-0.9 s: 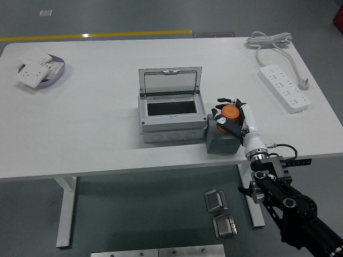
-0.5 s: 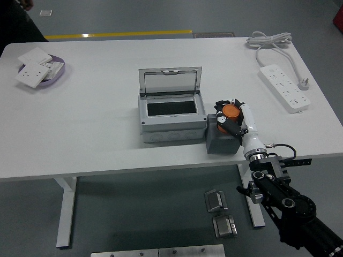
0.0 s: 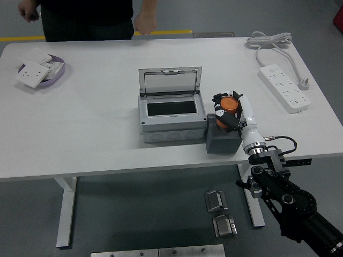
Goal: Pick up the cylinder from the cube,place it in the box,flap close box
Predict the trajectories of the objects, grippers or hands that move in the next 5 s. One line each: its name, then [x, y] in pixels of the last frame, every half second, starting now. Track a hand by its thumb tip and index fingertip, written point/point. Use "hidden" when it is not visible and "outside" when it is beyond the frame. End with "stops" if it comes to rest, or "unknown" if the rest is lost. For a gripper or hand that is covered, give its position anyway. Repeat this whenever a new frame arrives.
orange cylinder: [227, 112] [193, 88] [176, 93] [171, 97] [169, 100] [168, 108] [172, 108] stops
transparent box lid: [170, 81] [170, 81] [170, 81] [170, 81] [170, 81] [170, 81] [170, 81] [170, 81] [170, 87] [171, 101] [171, 104]
white and black robot hand: [216, 104]/[213, 98] [179, 90]/[175, 81] [166, 105]/[158, 92] [162, 110]/[153, 98] [159, 111]/[151, 93] [146, 113]/[143, 94] [151, 71]/[153, 51] [170, 73]/[171, 55] [167, 90]/[168, 73] [157, 105]/[157, 87] [169, 97]/[168, 80]
human hand on the left: [28, 19]/[34, 20] [84, 16]/[83, 24] [105, 9]/[104, 13] [114, 11]/[112, 14] [113, 18]/[109, 20] [112, 20]/[108, 22] [112, 20]/[107, 22] [112, 21]/[107, 22] [111, 21]/[107, 23] [96, 16]/[92, 18] [30, 9]/[27, 11]
human hand on the right: [136, 29]/[141, 34] [150, 35]/[155, 39] [154, 62]/[159, 69] [157, 74]/[160, 83] [155, 72]/[159, 85] [153, 72]/[159, 86] [153, 72]/[159, 87] [153, 72]/[159, 87] [152, 74]/[159, 85] [153, 75]/[159, 85] [123, 49]/[133, 49]

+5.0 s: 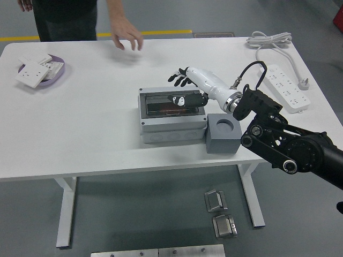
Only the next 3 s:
white and black robot hand: [169, 97]/[168, 80] [209, 68]/[213, 53] [264, 57]/[270, 46] [286, 57]/[294, 46] [294, 57]/[303, 47] [293, 61]/[303, 52] [290, 64]/[300, 55]

